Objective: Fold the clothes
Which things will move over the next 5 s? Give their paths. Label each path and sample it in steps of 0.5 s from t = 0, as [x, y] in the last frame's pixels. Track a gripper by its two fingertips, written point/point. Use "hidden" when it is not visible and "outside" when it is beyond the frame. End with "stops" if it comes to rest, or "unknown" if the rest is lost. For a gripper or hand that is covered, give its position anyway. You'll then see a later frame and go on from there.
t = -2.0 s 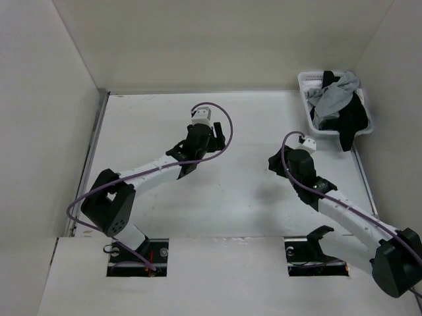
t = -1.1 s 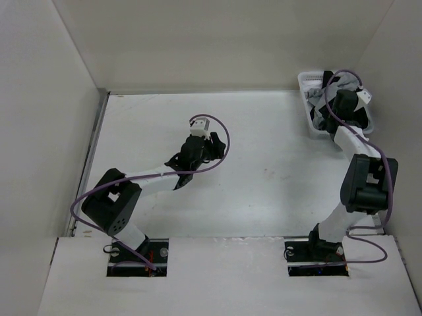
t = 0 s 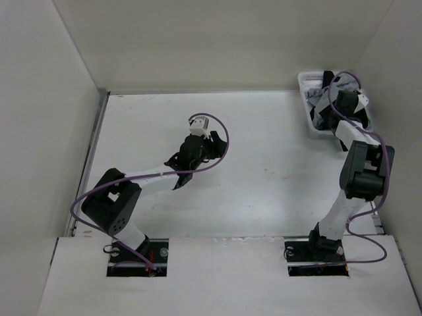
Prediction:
gray tank top: [333, 97] [334, 97] [325, 95] [283, 85] [222, 169] [226, 171] [226, 171] [225, 163] [222, 127] [213, 113] [206, 141]
robot's left gripper: [216, 143]/[226, 143] [216, 143]/[227, 143] [216, 143]/[226, 143] [191, 131]/[201, 127] [171, 149]/[179, 144] [197, 169]/[207, 166] [198, 169]/[209, 167] [201, 163]/[207, 161] [190, 99]/[192, 98] [159, 136]/[169, 129] [172, 158]/[182, 153]
robot's right gripper: [325, 113]/[330, 118] [327, 111]/[327, 111] [333, 82]/[333, 82] [307, 24]/[307, 24] [229, 181]/[232, 181] [274, 156]/[282, 161] [267, 155]/[274, 160] [261, 153]/[261, 153] [256, 81]/[256, 81] [247, 142]/[247, 142] [256, 163]/[256, 163]

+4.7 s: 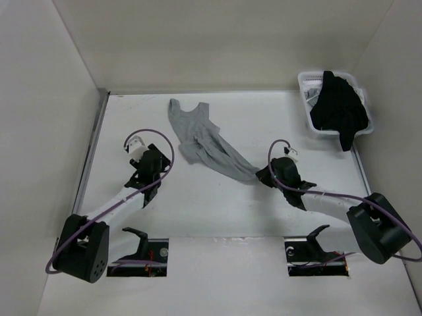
gray tank top: [206, 141] [206, 141] [206, 141] [206, 141] [206, 141] [205, 140] [203, 145] [202, 155] [202, 155] [207, 150] [218, 139]
robot's left gripper: [152, 162]/[163, 154] [192, 145]/[197, 143] [195, 150]/[201, 149] [198, 152]/[202, 151] [199, 151]/[202, 151] [197, 151]/[199, 151] [161, 160]/[163, 159] [162, 170]/[163, 169] [164, 166]/[165, 165] [165, 164]/[166, 164] [155, 109]/[156, 108]
robot's right gripper: [257, 172]/[257, 172] [255, 162]/[255, 162] [254, 161]/[254, 161] [254, 161]/[254, 161] [254, 161]/[254, 161] [254, 160]/[254, 160] [241, 190]/[248, 190] [249, 194]/[255, 195] [243, 192]/[245, 192] [243, 193]/[243, 193] [268, 116]/[268, 116]

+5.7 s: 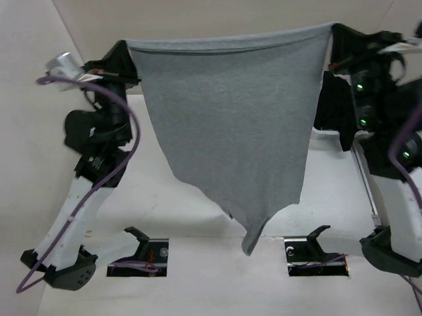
gray tank top: [234, 122] [221, 116] [216, 62] [213, 120] [210, 164] [211, 149] [212, 143] stops
robot's left gripper: [123, 41]/[125, 40] [152, 51]/[154, 50] [136, 51]/[138, 50] [156, 163]/[158, 163] [159, 166]/[160, 165] [163, 108]/[166, 105] [162, 145]/[169, 140] [164, 170]/[170, 165] [164, 167]/[168, 163] stops
robot's right gripper: [334, 21]/[334, 21] [274, 35]/[274, 35] [295, 42]/[295, 42] [262, 178]/[262, 178] [259, 179]/[259, 179] [259, 105]/[259, 106] [255, 135]/[255, 135] [255, 169]/[260, 171] stops

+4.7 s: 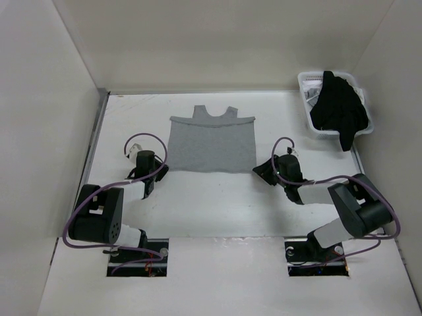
gray tank top: [212, 143] [212, 143] [213, 144] [221, 168] [210, 179] [209, 168] [211, 169] [211, 173] [211, 174] [219, 173] [227, 172]
robot's left gripper: [165, 167]/[167, 165] [166, 167]/[167, 166] [167, 161]/[168, 159] [145, 129]/[146, 128] [161, 137]/[163, 136] [163, 127]/[164, 125] [159, 159]/[160, 158] [156, 183]/[159, 179] [164, 178]/[167, 175] [181, 168]/[185, 165] [187, 161]/[191, 158]
robot's right gripper: [254, 169]/[257, 172] [254, 169]/[256, 170] [259, 166]/[259, 166] [297, 139]/[297, 139] [264, 144]/[264, 144] [260, 125]/[260, 125] [263, 159]/[263, 159] [260, 181]/[265, 183] [253, 172]/[255, 174] [261, 167]/[261, 167] [245, 151]/[245, 151]

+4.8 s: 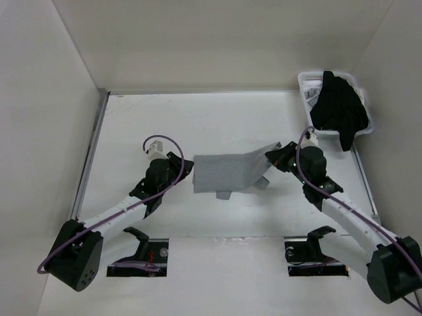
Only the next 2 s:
gray tank top: [232, 171] [220, 173] stops
robot's left gripper: [188, 164]/[192, 162] [179, 158]/[183, 154] [171, 160]/[176, 156] [171, 168]/[181, 161] [171, 173]/[182, 167]
robot's right gripper: [266, 153]/[266, 153] [208, 164]/[208, 164] [208, 171]/[209, 171] [269, 160]/[277, 164] [275, 161]/[284, 166]

